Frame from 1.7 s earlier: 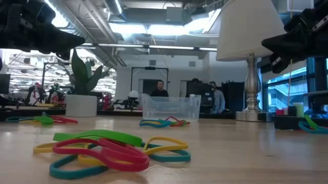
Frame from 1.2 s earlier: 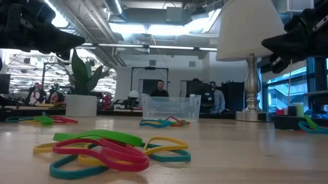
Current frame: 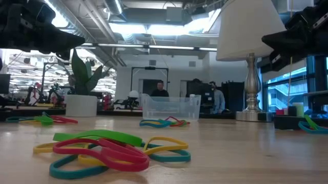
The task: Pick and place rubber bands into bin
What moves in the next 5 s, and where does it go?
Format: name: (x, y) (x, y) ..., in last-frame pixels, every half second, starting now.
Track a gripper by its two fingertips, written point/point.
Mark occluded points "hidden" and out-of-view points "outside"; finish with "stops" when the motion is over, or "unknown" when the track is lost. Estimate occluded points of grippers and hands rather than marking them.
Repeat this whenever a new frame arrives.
wide black rubber band: (290, 123) (290, 123) (290, 123) (290, 123) (288, 121) (280, 114) (271, 108) (265, 100) (261, 103) (258, 115) (256, 123)
green rubber band: (314, 123) (314, 123) (314, 123) (314, 123) (312, 122) (304, 118) (295, 114) (286, 110) (282, 112) (280, 118) (278, 122)
robot's right gripper: (264, 38)/(263, 38) (260, 15)/(260, 15) (222, 52)/(222, 52) (271, 92)/(270, 92) (277, 111)/(269, 110) (295, 133)/(285, 129) (280, 121)/(280, 121) (264, 101)/(264, 101) (267, 111)/(266, 111) (260, 124)/(259, 124) (259, 129)/(258, 129)

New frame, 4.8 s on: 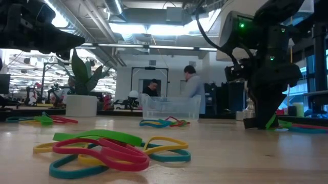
wide black rubber band: (256, 123) (255, 123) (253, 123) (251, 116) (250, 89) (254, 84) (262, 88) (264, 101) (254, 123) (254, 122) (254, 119)
green rubber band: (278, 122) (278, 122) (275, 121) (272, 115) (264, 97) (270, 82) (278, 85) (281, 102) (301, 124) stops
red rubber band: (303, 126) (302, 126) (299, 126) (296, 125) (294, 122) (280, 118) (278, 125) (278, 125) (281, 126) stops
teal rubber band: (308, 130) (308, 130) (308, 130) (305, 130) (294, 129) (288, 130) stops
robot's right gripper: (260, 129)/(259, 129) (257, 128)/(256, 129) (247, 126)/(244, 126) (247, 125)/(247, 125) (234, 89)/(234, 89) (255, 87)/(255, 87) (258, 92)/(258, 93) (263, 96)/(263, 98) (264, 97)/(263, 99) (265, 116)/(264, 115) (264, 122)/(264, 122)

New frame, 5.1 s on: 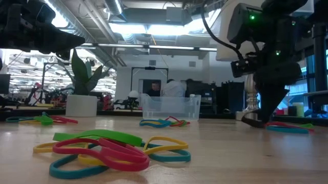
wide black rubber band: (254, 119) (218, 73) (176, 70) (167, 97) (168, 107) (171, 115) stops
robot's left gripper: (84, 41)/(84, 41) (84, 41)/(84, 41) (84, 41)/(84, 41) (84, 41)/(84, 41) (84, 41)/(84, 41) (84, 41)/(84, 41) (86, 38)/(86, 38) (91, 35)/(91, 35) (113, 43)/(113, 43) (83, 78)/(82, 78) (66, 111)/(53, 112)
robot's right gripper: (262, 120)/(262, 120) (220, 69)/(220, 69) (172, 75)/(173, 75) (169, 101)/(170, 101) (169, 98)/(174, 99) (176, 75)/(177, 75) (229, 64)/(229, 64) (260, 72)/(260, 73) (265, 67)/(265, 67) stops

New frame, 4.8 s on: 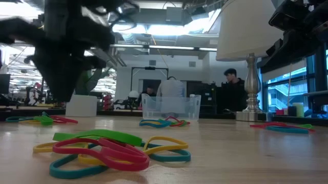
green rubber band: (44, 120) (44, 120) (41, 119) (41, 104) (93, 65) (145, 72) (163, 93) (164, 108) (165, 113) stops
robot's left gripper: (64, 104)/(58, 104) (59, 114)/(43, 115) (51, 126)/(39, 127) (57, 109)/(57, 109) (123, 53)/(123, 53) (175, 54)/(175, 54) (169, 96)/(169, 96) (169, 102)/(169, 102) (159, 97)/(159, 98) (165, 84)/(165, 84) (171, 87)/(171, 87)
robot's right gripper: (266, 67)/(266, 67) (266, 67)/(266, 67) (266, 67)/(266, 67) (267, 68)/(266, 68) (267, 68)/(266, 68) (266, 68)/(266, 68) (257, 70)/(257, 70) (253, 71)/(253, 71) stops

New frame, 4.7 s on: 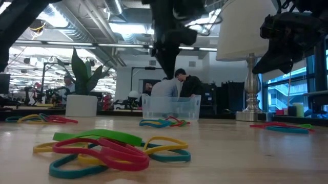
yellow rubber band: (143, 150) (143, 150) (143, 150) (143, 150) (143, 150) (146, 142) (149, 134) (152, 123) (156, 100) (160, 78) (165, 70)
green rubber band: (98, 137) (98, 137) (98, 137) (98, 137) (98, 137) (98, 136) (99, 134) (101, 133) (106, 136) (112, 138) (116, 139)
red rubber band: (104, 154) (104, 154) (104, 154) (104, 154) (104, 154) (113, 149) (121, 143) (130, 139) (141, 138) (152, 137) (159, 136)
teal rubber band: (119, 160) (119, 160) (119, 160) (119, 160) (119, 160) (120, 160) (121, 159) (122, 159) (127, 157) (132, 156) (135, 155)
robot's left gripper: (171, 78)/(171, 78) (159, 84)/(159, 84) (74, 76)/(74, 76) (36, 73)/(36, 73) (34, 74)/(33, 74) (35, 75)/(34, 75) (34, 75)/(34, 75) (28, 76)/(28, 76) (29, 76)/(29, 76) (33, 77)/(33, 77) (42, 76)/(42, 76)
robot's right gripper: (253, 72)/(253, 72) (250, 68)/(250, 69) (215, 37)/(215, 37) (178, 44)/(178, 45) (171, 111)/(170, 111) (164, 128)/(161, 126) (167, 146)/(166, 145) (193, 76)/(192, 76) outside (168, 10)/(168, 10) (163, 51)/(163, 51)

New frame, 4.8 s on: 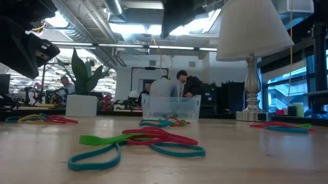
yellow rubber band: (163, 64) (168, 79) (174, 94) (177, 107) (174, 113) (173, 115) stops
robot's left gripper: (34, 77)/(34, 77) (65, 77)/(65, 77) (86, 82)/(86, 82) (90, 82)/(90, 82) (90, 82)/(90, 82) (86, 71)/(86, 71) (72, 52)/(72, 51) (54, 33)/(54, 33) outside outside outside
robot's right gripper: (162, 40)/(162, 40) (167, 57)/(167, 57) (176, 84)/(176, 84) (178, 100)/(178, 100) (176, 96)/(177, 95) (178, 62)/(178, 62) (221, 60)/(221, 60) (272, 66)/(272, 66) (308, 57)/(308, 58) (317, 56)/(316, 56) (317, 56)/(316, 56)

